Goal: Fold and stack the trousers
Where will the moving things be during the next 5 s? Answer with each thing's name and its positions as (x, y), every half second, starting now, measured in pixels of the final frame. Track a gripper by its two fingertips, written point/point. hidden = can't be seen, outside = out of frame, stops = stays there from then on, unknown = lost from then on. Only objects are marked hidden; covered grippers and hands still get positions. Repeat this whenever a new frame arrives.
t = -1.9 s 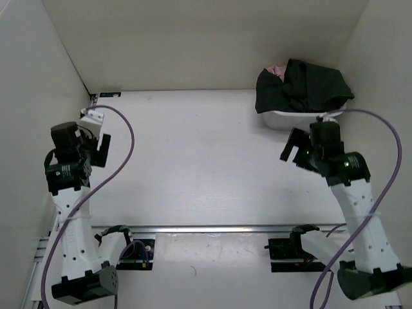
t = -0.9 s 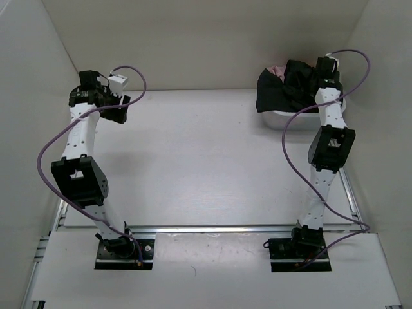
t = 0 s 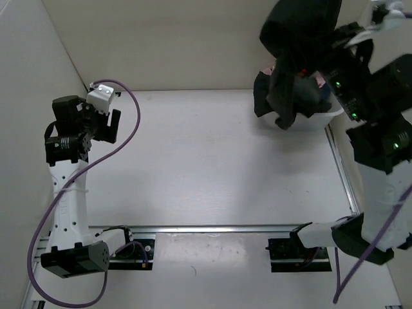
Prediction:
black trousers: (295, 59) (231, 109) (229, 132) (232, 131) (224, 137) (209, 147) (198, 156) (202, 155) (202, 154) (205, 149) (209, 141)
robot's left gripper: (95, 120)/(117, 127) (82, 122)/(107, 127) (120, 151)/(136, 160) (154, 166)/(164, 177) (151, 170)/(152, 170) (96, 139)/(96, 139) (86, 143)/(87, 143) (88, 147)/(89, 147) (87, 147)/(88, 147) (55, 116)/(56, 116) (23, 95)/(24, 95)
robot's right gripper: (283, 30)/(283, 30) (161, 142)/(175, 134) (248, 127)/(266, 134) (259, 141)/(276, 151) (267, 149)/(267, 149) (239, 109)/(240, 109) (216, 104)/(216, 104) (221, 140)/(241, 136) (232, 184)/(250, 176) (239, 154)/(239, 154) (288, 144)/(288, 144)

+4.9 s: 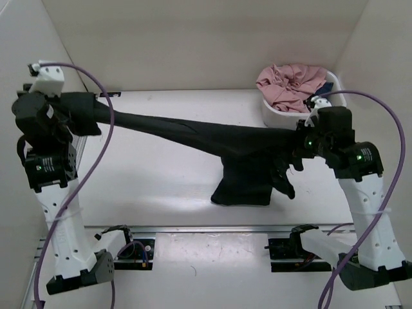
black trousers: (209, 142) (204, 139) (219, 140) (219, 140) (217, 139) (217, 139) (219, 138) (213, 131) (190, 106) (203, 116) (227, 136)
robot's left gripper: (26, 100)/(27, 100) (44, 67)/(45, 67) (95, 105)/(115, 110) (172, 135)/(184, 152) (187, 151)/(198, 165) (199, 141)/(210, 157) (221, 138)/(230, 154) (219, 128)/(224, 134) (142, 43)/(143, 43) (168, 92)/(170, 100) (147, 127)/(159, 144)
robot's right gripper: (289, 146)/(289, 146) (249, 129)/(249, 129) (244, 125)/(262, 131) (237, 150)/(257, 148) (250, 140)/(250, 140) (254, 108)/(254, 108) (259, 95)/(259, 95) (267, 75)/(267, 75) (248, 73)/(248, 73) (279, 94)/(279, 94) (292, 113)/(292, 113)

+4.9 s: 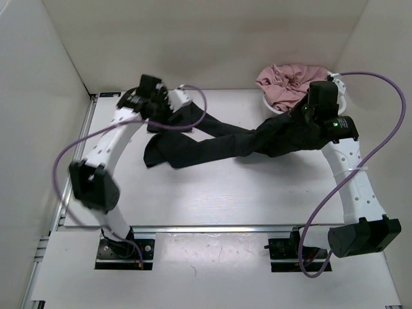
black trousers: (227, 136) (227, 136) (224, 139) (209, 148) (200, 155) (203, 155) (204, 153) (202, 133) (207, 160) (207, 168) (207, 168)
robot's left gripper: (161, 111)/(171, 129) (131, 155)/(146, 163) (147, 153)/(155, 157) (94, 145)/(94, 145) (93, 130)/(98, 135) (89, 156)/(101, 165) (94, 162)/(99, 167) (71, 159)/(71, 159) (74, 193)/(74, 193) (77, 203)/(78, 204) (76, 203)/(78, 204)
robot's right gripper: (292, 110)/(292, 110) (291, 118)/(291, 118) (296, 128)/(296, 128) (317, 140)/(317, 140) (305, 160)/(305, 160) (301, 156)/(301, 156) (300, 150)/(300, 150) (298, 107)/(298, 107) (301, 190)/(301, 190) (314, 177)/(326, 198) (296, 193)/(296, 193)

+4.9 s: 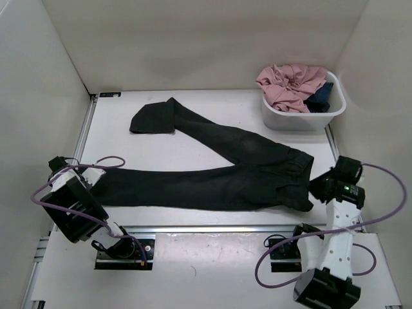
robot's right gripper: (308, 186)/(309, 187) (293, 185)/(293, 185) (304, 168)/(305, 169) (296, 199)/(296, 199) (294, 197)/(294, 197) (296, 188)/(297, 189) (288, 183)/(290, 187) (294, 181)/(298, 188) (292, 185)/(300, 200) (294, 197)/(294, 197) (300, 214)/(303, 223)

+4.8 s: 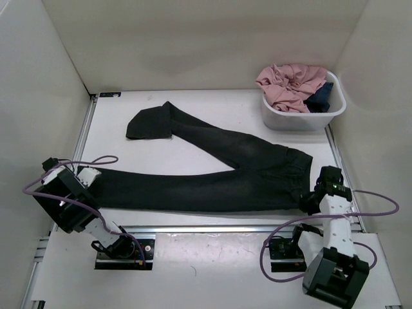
black trousers: (205, 171) (203, 174) (202, 177) (201, 179) stops
robot's left gripper: (74, 206)/(75, 207) (57, 204)/(68, 211) (81, 193)/(91, 198) (72, 178)/(84, 181) (151, 111)/(163, 126) (167, 129)/(176, 137) (160, 132)/(170, 142) (153, 133)/(164, 143) (147, 140)/(159, 151) (148, 150)/(148, 150) (134, 138)/(139, 141)
robot's right gripper: (302, 208)/(302, 208) (312, 198)/(319, 217) (303, 189)/(310, 200) (293, 203)/(300, 213) (308, 160)/(321, 173) (303, 159)/(315, 171) (297, 155)/(307, 167) (301, 161)/(303, 164) (300, 159)/(305, 166) (299, 153)/(308, 164) (304, 160)/(304, 160)

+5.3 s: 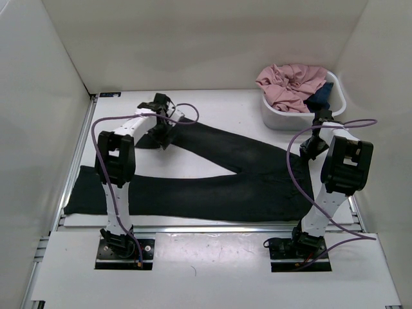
black trousers: (199, 178) (195, 177) (187, 174) (185, 184) (189, 195) (191, 199) (191, 199) (191, 199) (190, 198) (190, 198) (187, 190)
robot's left gripper: (152, 139)/(164, 149) (155, 145)/(155, 145) (94, 119)/(95, 120) (62, 185)/(62, 186) (61, 202)/(61, 203) (61, 202)/(62, 202) (61, 202)/(62, 202) (59, 200)/(60, 200) (58, 197)/(59, 198) (60, 196)/(61, 197) (72, 176)/(73, 177)
robot's right gripper: (304, 160)/(304, 160) (304, 160)/(304, 160) (310, 148)/(311, 149) (302, 187)/(303, 188) (302, 204)/(303, 205) (300, 181)/(311, 197) (283, 196)/(290, 213) (286, 201)/(293, 218) (280, 202)/(286, 218) (273, 209)/(283, 224) (278, 202)/(279, 203)

